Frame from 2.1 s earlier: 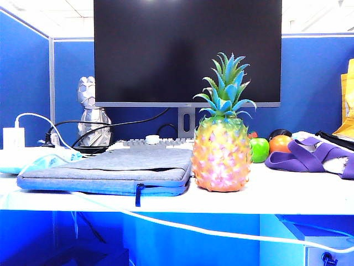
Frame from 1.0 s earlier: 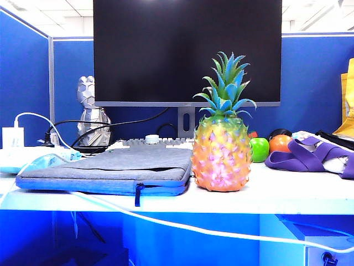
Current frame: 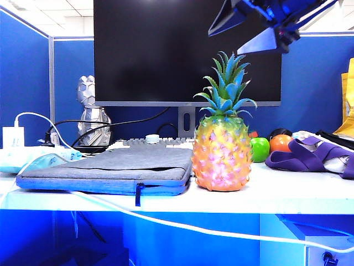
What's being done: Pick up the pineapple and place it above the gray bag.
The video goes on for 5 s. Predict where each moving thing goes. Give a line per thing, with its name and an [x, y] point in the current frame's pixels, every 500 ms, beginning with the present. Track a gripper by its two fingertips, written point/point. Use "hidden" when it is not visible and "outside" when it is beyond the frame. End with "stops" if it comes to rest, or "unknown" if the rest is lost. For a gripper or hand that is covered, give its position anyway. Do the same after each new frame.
pineapple: [223, 135] [224, 134] [225, 134] [223, 134] [220, 133] [201, 59] [169, 65] [137, 91] [137, 117] [139, 122] [140, 122]
robot's left gripper: outside outside [0, 15]/[41, 0] [0, 16]/[41, 1] outside/[40, 5] outside/[40, 5] outside/[38, 6] [1, 27]/[42, 14] [9, 44]/[49, 32] [11, 42]/[51, 30] [11, 41]/[52, 30]
robot's right gripper: [208, 29]/[237, 51] [209, 35]/[238, 64] [204, 67]/[234, 92] [197, 83]/[221, 101] [207, 88]/[212, 91] [200, 7]/[203, 10] [168, 12]/[170, 15] [140, 64]/[142, 67] [135, 77]/[137, 79] [133, 86]/[136, 88] [125, 78]/[139, 91]

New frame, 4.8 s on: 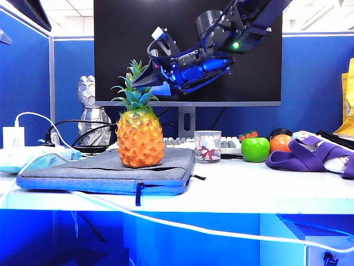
robot's left gripper: [11, 41]/[52, 30] [12, 42]/[52, 29] [14, 41]/[53, 28] [13, 42]/[53, 29] [12, 40]/[52, 26] outside outside outside outside outside outside
robot's right gripper: [128, 82]/[137, 90] [126, 73]/[139, 86] [122, 62]/[142, 82] [141, 60]/[161, 80] [159, 53]/[178, 75] outside outside outside [352, 10]/[353, 11] outside outside

